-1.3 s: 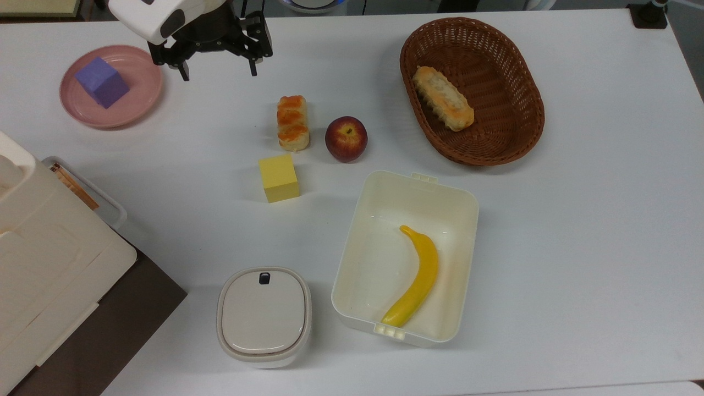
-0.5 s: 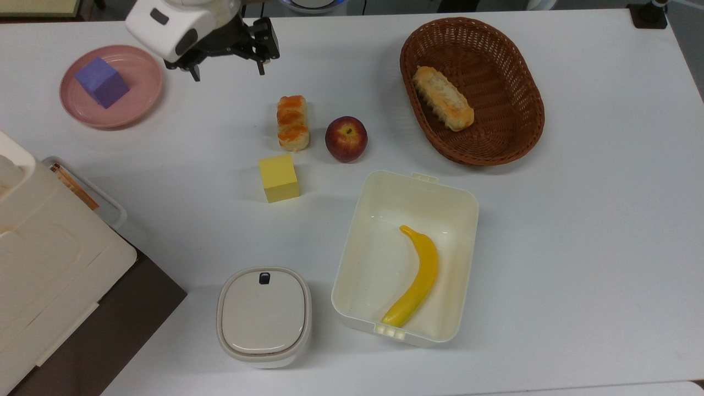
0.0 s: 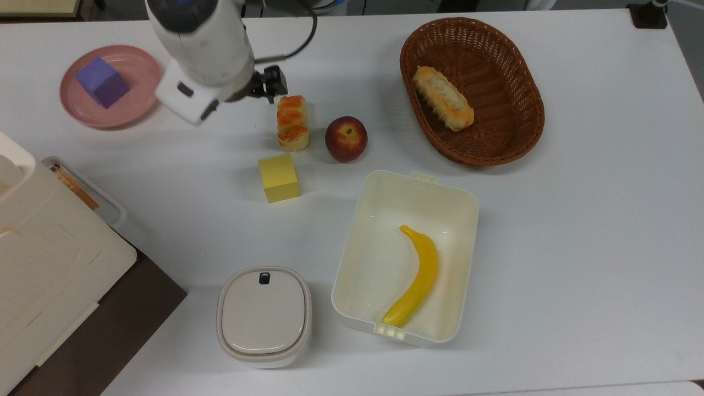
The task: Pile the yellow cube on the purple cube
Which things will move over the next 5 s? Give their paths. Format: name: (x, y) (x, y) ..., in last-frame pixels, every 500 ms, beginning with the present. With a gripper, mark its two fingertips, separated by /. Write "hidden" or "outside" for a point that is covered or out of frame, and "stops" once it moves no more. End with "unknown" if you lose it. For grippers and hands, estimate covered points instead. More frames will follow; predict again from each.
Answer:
yellow cube: (279, 177) (279, 177) (279, 177) (279, 177) (271, 179) (212, 150) (141, 89) (111, 36) (94, 34) (87, 46) (81, 57)
gripper: (215, 105)/(267, 99) (226, 140)/(276, 136) (250, 161)/(298, 160) (252, 175)/(299, 175) (257, 178)/(286, 178) (199, 147)/(231, 150) (121, 83)/(156, 86) (95, 32)/(128, 34) (78, 29)/(108, 32) (69, 49)/(97, 52) (67, 57)/(95, 59)

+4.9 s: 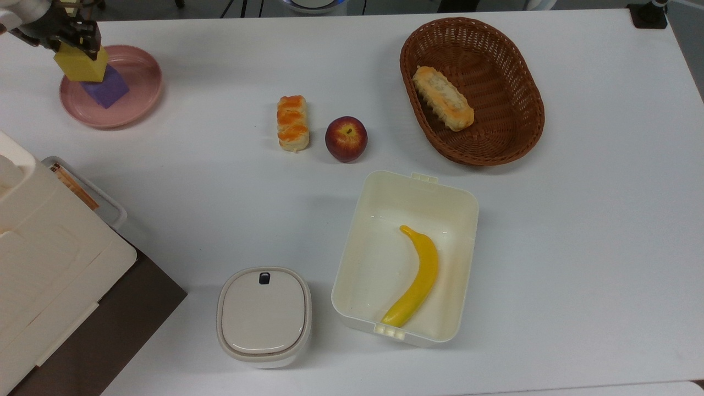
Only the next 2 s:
gripper: (67, 56)/(95, 59) (54, 55)/(103, 59) (57, 59)/(111, 63) (117, 67)/(175, 64) (183, 67)/(243, 59)

